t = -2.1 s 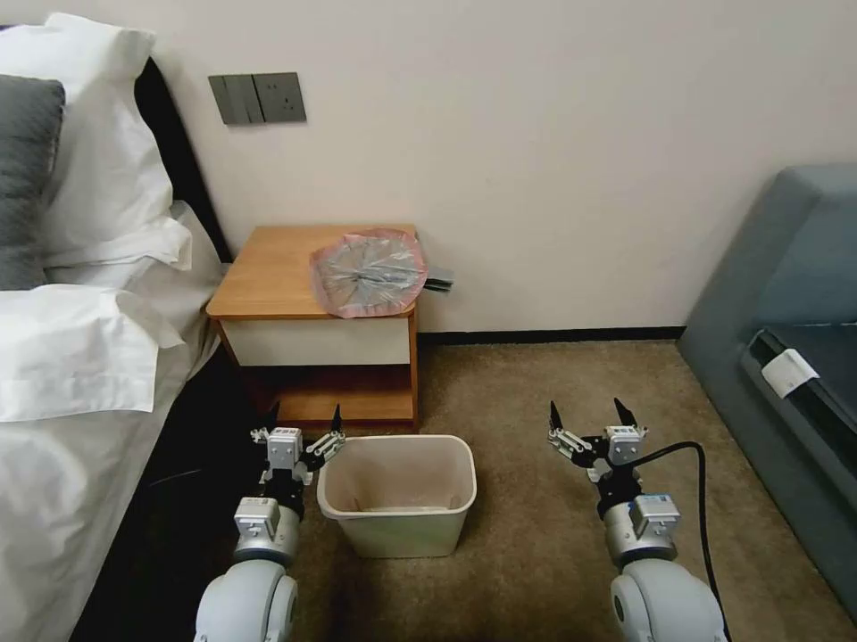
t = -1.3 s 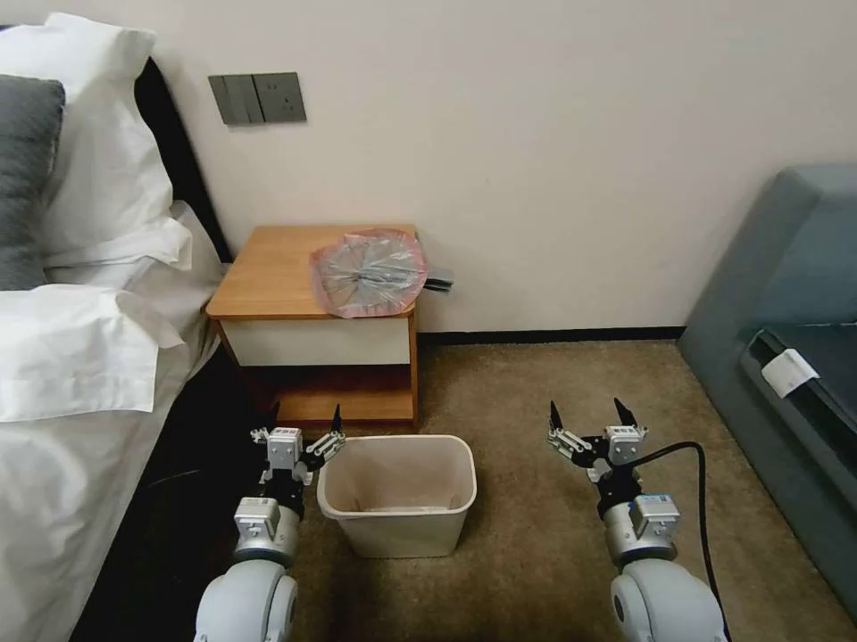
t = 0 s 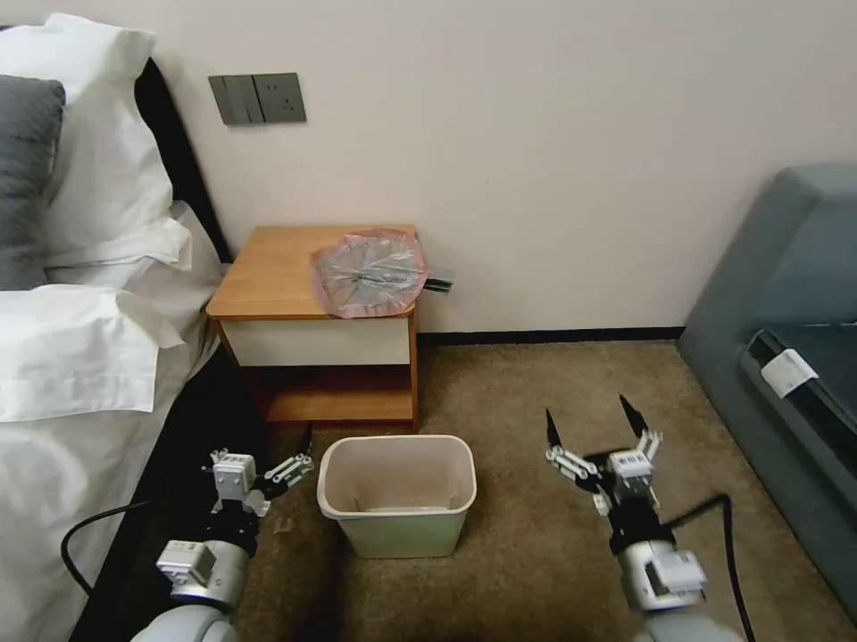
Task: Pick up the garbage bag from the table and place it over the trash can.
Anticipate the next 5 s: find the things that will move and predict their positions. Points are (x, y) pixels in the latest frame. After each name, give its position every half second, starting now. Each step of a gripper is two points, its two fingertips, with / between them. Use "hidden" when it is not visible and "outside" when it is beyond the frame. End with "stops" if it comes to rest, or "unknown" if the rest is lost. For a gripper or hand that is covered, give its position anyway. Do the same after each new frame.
gray garbage bag with pink rim: (372, 274) (372, 274) (372, 274) (372, 274) (372, 274) (372, 274) (370, 277) (361, 307) (347, 369) (343, 472) (346, 483)
robot's left gripper: (248, 419)/(311, 423) (238, 423)/(302, 422) (223, 404)/(285, 397) (209, 404)/(270, 391) (209, 404)/(270, 391) (212, 402)/(271, 389) (213, 404)/(272, 390) (199, 410)/(259, 393) (191, 397)/(253, 378) (189, 395)/(252, 375) (196, 393)/(258, 375)
robot's right gripper: (621, 398)/(549, 412) (551, 316)/(503, 356) (495, 280)/(466, 323) (449, 261)/(430, 304) (446, 258)/(432, 296) (434, 273)/(429, 288) (430, 281)/(430, 282) (427, 299)/(427, 299) (419, 365)/(419, 365) (415, 448)/(415, 448) (424, 448)/(422, 456)

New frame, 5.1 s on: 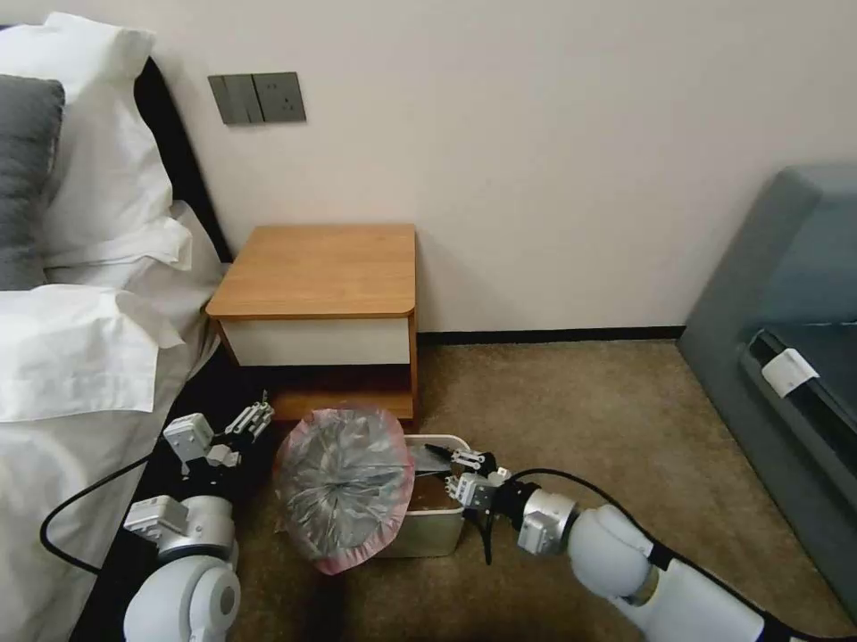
gray garbage bag with pink rim: (347, 485) (354, 478) (356, 460) (360, 461) (362, 463) (365, 467) (368, 471) (363, 471) (347, 465) (345, 443) (350, 438)
beige plastic trash can: (398, 495) (398, 495) (398, 495) (398, 495) (398, 495) (399, 495) (400, 496) (397, 491) (387, 479) (387, 455) (395, 453)
robot's left gripper: (200, 393)/(261, 375) (210, 397)/(269, 380) (248, 397)/(304, 384) (318, 465)/(366, 457) (304, 457)/(352, 449) (303, 471)/(352, 462) (319, 471)/(357, 466) (337, 477)/(346, 476) (327, 465)/(331, 465) (311, 418)/(315, 418) (328, 426)/(332, 426)
robot's right gripper: (430, 447)/(426, 461) (494, 416)/(479, 464) (505, 396)/(471, 454) (497, 408)/(460, 464) (495, 416)/(459, 472) (494, 419)/(458, 476) (493, 424)/(456, 481) (493, 428)/(455, 487) (490, 425)/(450, 485) (435, 404)/(392, 472) (373, 386)/(344, 454)

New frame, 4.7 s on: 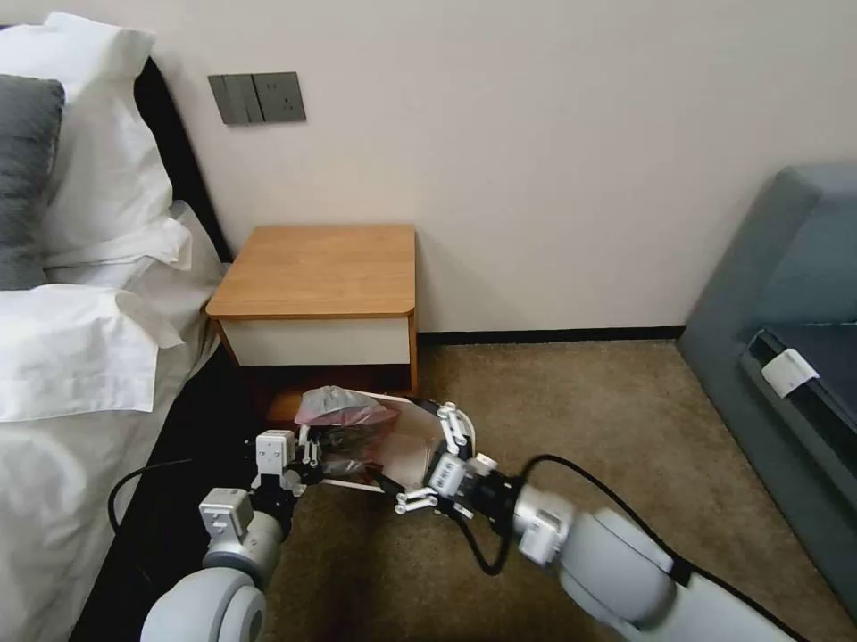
gray garbage bag with pink rim: (345, 432) (354, 443) (366, 443) (378, 443) (381, 435) (374, 423) (366, 414) (363, 405) (361, 397) (359, 391) (358, 389)
beige plastic trash can: (387, 444) (400, 459) (407, 468) (414, 478) (412, 473) (403, 458) (394, 445) (393, 435) (391, 425) (389, 418) (388, 418)
robot's left gripper: (319, 419)/(323, 419) (332, 430)/(336, 430) (332, 427)/(336, 427) (338, 439)/(342, 439) (345, 441)/(350, 441) (332, 427)/(336, 427) (320, 416)/(324, 416) (311, 405)/(315, 405) (315, 402)/(319, 401) stops
robot's right gripper: (398, 397)/(364, 467) (365, 378)/(338, 443) (376, 376)/(351, 437) (384, 334)/(354, 393) (414, 313)/(384, 364) (464, 307)/(434, 355) (478, 344)/(425, 374) (430, 412)/(373, 423) (418, 389)/(380, 445) (394, 394)/(364, 443) (385, 411)/(375, 429)

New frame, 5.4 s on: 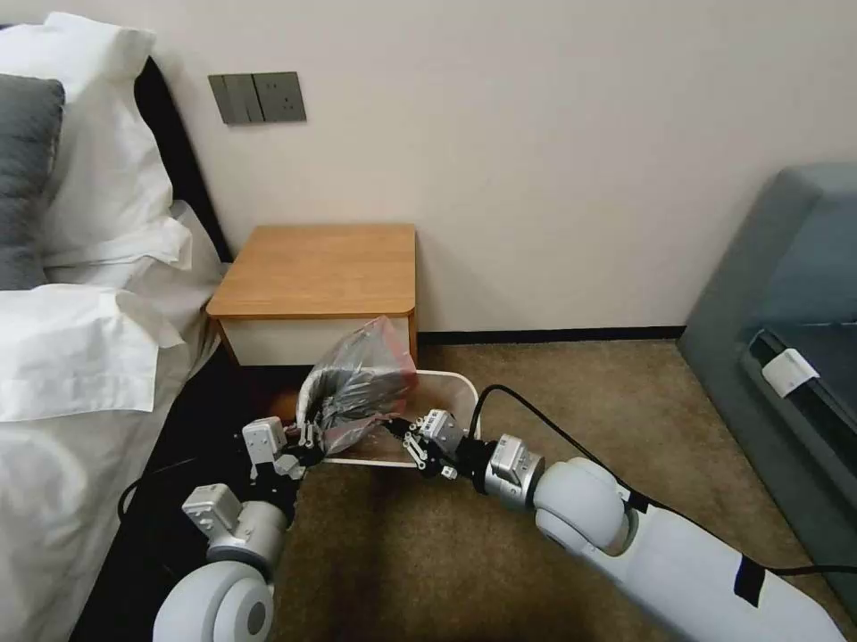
gray garbage bag with pink rim: (358, 388) (359, 393) (364, 403) (362, 412) (359, 421) (362, 429) (365, 430) (367, 431) (367, 431) (369, 430) (376, 428)
robot's right gripper: (382, 421)/(382, 422) (384, 430)/(384, 430) (387, 490)/(387, 490) (405, 515)/(405, 516) (410, 501)/(405, 512) (432, 438)/(391, 477) (430, 402)/(376, 432) (408, 397)/(371, 415) (394, 400)/(385, 405) (394, 403)/(394, 403) (418, 386)/(418, 386)

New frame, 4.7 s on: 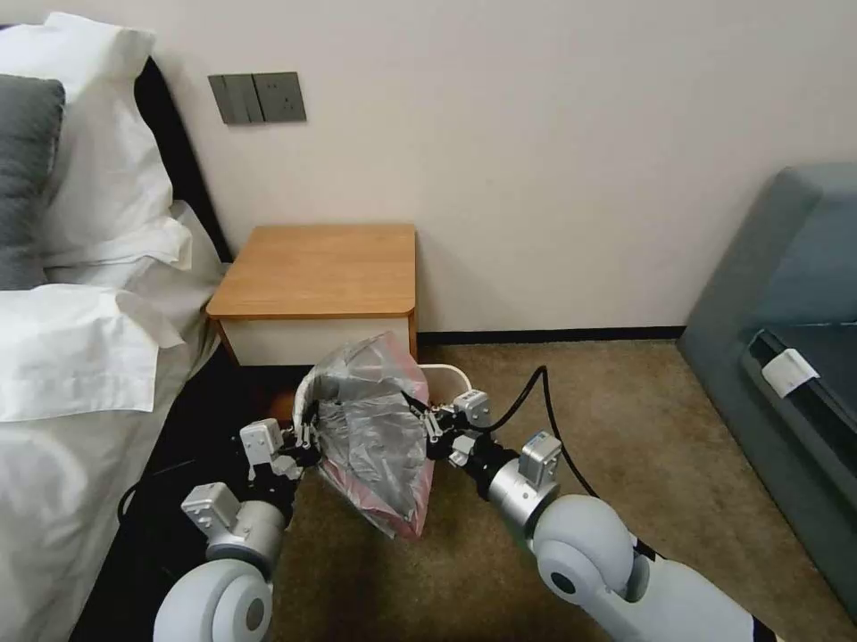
gray garbage bag with pink rim: (370, 429) (380, 427) (387, 422) (393, 415) (397, 405) (402, 397) (406, 391) (409, 385) (411, 383) (406, 392) (403, 392)
beige plastic trash can: (384, 412) (383, 413) (384, 412) (387, 409) (394, 403) (399, 396) (403, 390) (406, 385) (408, 384) (402, 393) (396, 393)
robot's left gripper: (311, 402)/(315, 401) (309, 402)/(313, 401) (307, 402)/(311, 401) (310, 394)/(314, 393) (316, 391)/(320, 390) (329, 391)/(332, 389) (340, 394)/(343, 392) (341, 393)/(345, 391) (341, 392)/(345, 390) (332, 390)/(336, 388) (323, 392)/(326, 390)
robot's right gripper: (405, 394)/(405, 394) (429, 381)/(428, 381) (454, 368)/(453, 368) (472, 367)/(472, 367) (480, 377)/(479, 377) (476, 370)/(476, 370) (475, 364)/(475, 364) (478, 360)/(478, 360) (483, 363)/(482, 364) (492, 364)/(476, 376) (539, 364)/(490, 399)

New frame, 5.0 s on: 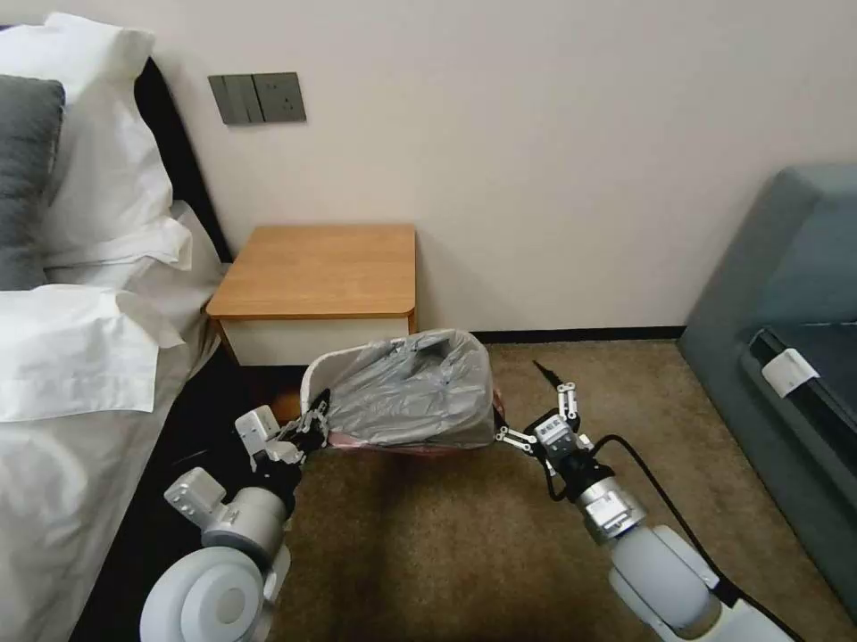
gray garbage bag with pink rim: (403, 392) (396, 405) (390, 412) (388, 417) (390, 416) (393, 415) (395, 413) (398, 411) (395, 408) (397, 413) (411, 441)
beige plastic trash can: (396, 393) (391, 407) (384, 410) (384, 414) (389, 415) (392, 414) (394, 413) (396, 411) (391, 409) (393, 416) (407, 447)
robot's left gripper: (323, 392)/(326, 390) (316, 398)/(320, 397) (308, 389)/(313, 388) (311, 391)/(315, 391) (315, 391)/(320, 390) (322, 391)/(326, 391) (322, 387)/(327, 387) (323, 388)/(327, 388) (314, 391)/(318, 390) (314, 400)/(319, 399) (333, 433)/(336, 432)
robot's right gripper: (539, 364)/(490, 399) (570, 331)/(506, 369) (472, 320)/(443, 355) (419, 368)/(419, 370) (405, 403)/(404, 403) (367, 401)/(367, 402) (357, 404)/(357, 404) (358, 402)/(358, 402) (366, 398)/(366, 398) (398, 404)/(398, 404) (448, 377)/(443, 383)

